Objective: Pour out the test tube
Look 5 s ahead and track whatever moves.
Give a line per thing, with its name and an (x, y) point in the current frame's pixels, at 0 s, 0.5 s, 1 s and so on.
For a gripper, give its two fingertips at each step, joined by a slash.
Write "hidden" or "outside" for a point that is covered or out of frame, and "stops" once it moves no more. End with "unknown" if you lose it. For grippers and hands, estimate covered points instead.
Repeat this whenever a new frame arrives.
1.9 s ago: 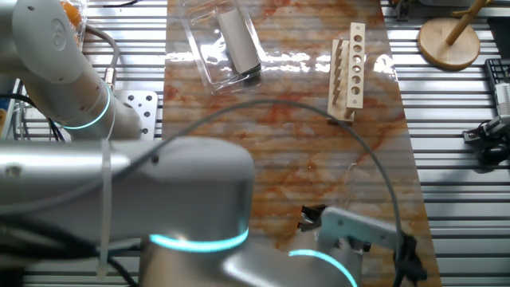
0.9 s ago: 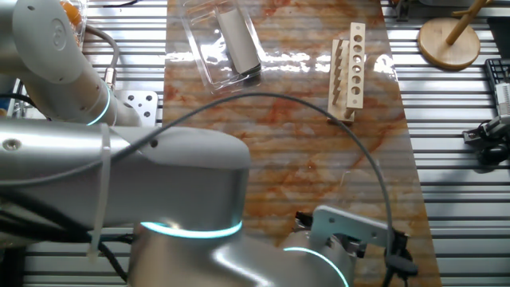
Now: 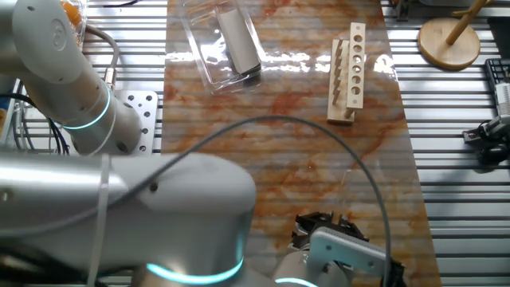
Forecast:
gripper: (334, 214)/(341, 217) (336, 209)/(343, 211) (336, 209)/(343, 212) (336, 208)/(343, 210) (336, 206)/(342, 209) (333, 204)/(340, 207) (333, 203)/(340, 205) (333, 199)/(340, 201) (332, 194)/(339, 196) (335, 190)/(342, 192) (337, 189)/(344, 190)

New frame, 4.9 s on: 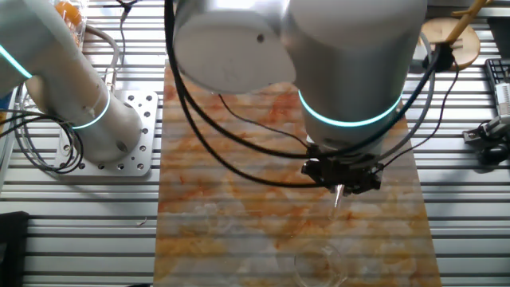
clear glass test tube: (340, 189) (341, 192) (342, 198) (342, 202) (343, 203) (345, 203) (346, 197) (349, 180) (351, 163) (353, 154) (355, 145)
gripper: (337, 189)/(344, 190) (338, 194)/(345, 195) (338, 201)/(346, 202) (338, 202)/(346, 202) (339, 203)/(347, 203) (339, 204)/(346, 202) (341, 201)/(348, 198) (343, 173)/(350, 170) (343, 167)/(350, 164) (344, 168)/(350, 164) (351, 151)/(357, 147)

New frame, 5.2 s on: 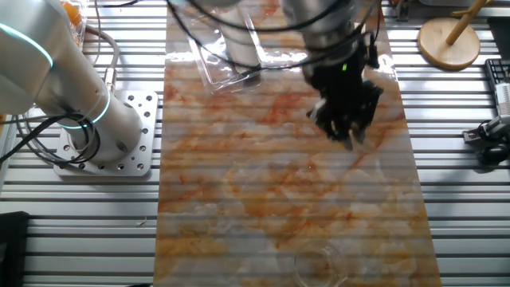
clear glass test tube: (356, 142) (357, 127) (359, 111) (359, 103) (363, 92) (371, 64) (368, 45) (369, 43) (370, 34) (371, 23) (370, 24)
gripper: (352, 142)/(358, 138) (356, 112)/(362, 109) (355, 110)/(362, 107) (355, 111)/(361, 107) (361, 96)/(367, 93) (367, 67)/(373, 64) (367, 53)/(374, 50) (367, 53)/(373, 50) (371, 43)/(376, 40) (373, 27)/(379, 24) (371, 32)/(377, 29)

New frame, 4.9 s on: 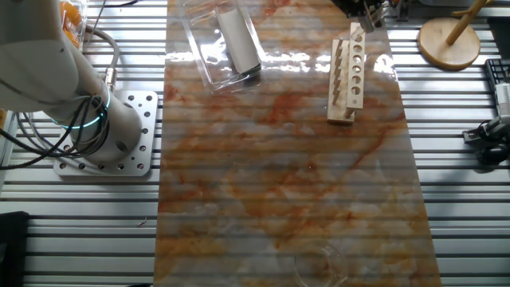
clear glass test tube: (370, 24) (370, 26) (369, 28) (375, 29) (381, 31) (387, 32) (387, 36) (387, 39) (385, 38) (382, 40) (380, 42)
gripper: (371, 30)/(377, 27) (371, 32)/(376, 29) (370, 32)/(375, 30) (370, 32)/(375, 30) (382, 29)/(387, 26) (393, 31)/(397, 28) (391, 36)/(396, 34) (390, 42)/(395, 39) (388, 40)/(393, 38) (386, 42)/(390, 39) (384, 44)/(389, 42)

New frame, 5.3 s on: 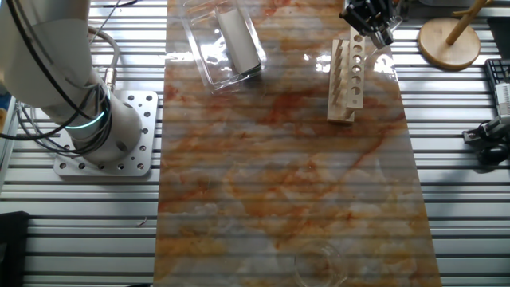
clear glass test tube: (379, 43) (377, 44) (376, 46) (374, 48) (371, 50) (368, 53) (366, 55) (363, 57) stops
gripper: (383, 45)/(387, 43) (380, 45)/(385, 43) (378, 47)/(383, 45) (377, 49)/(381, 47) (375, 52)/(379, 50) (371, 55)/(376, 53) (369, 58)/(374, 56) stops

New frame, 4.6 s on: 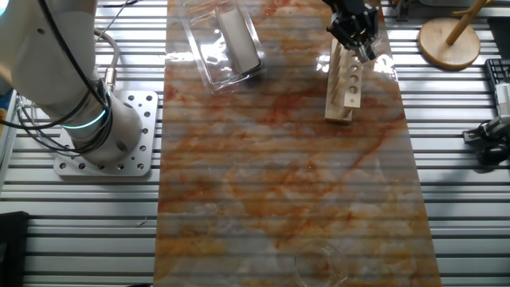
clear glass test tube: (362, 57) (361, 58) (360, 59) (357, 62) (355, 64) (354, 66) stops
gripper: (367, 59)/(372, 58) (367, 59)/(372, 57) (367, 59)/(372, 57) (363, 60)/(368, 59) (362, 64)/(367, 62) stops

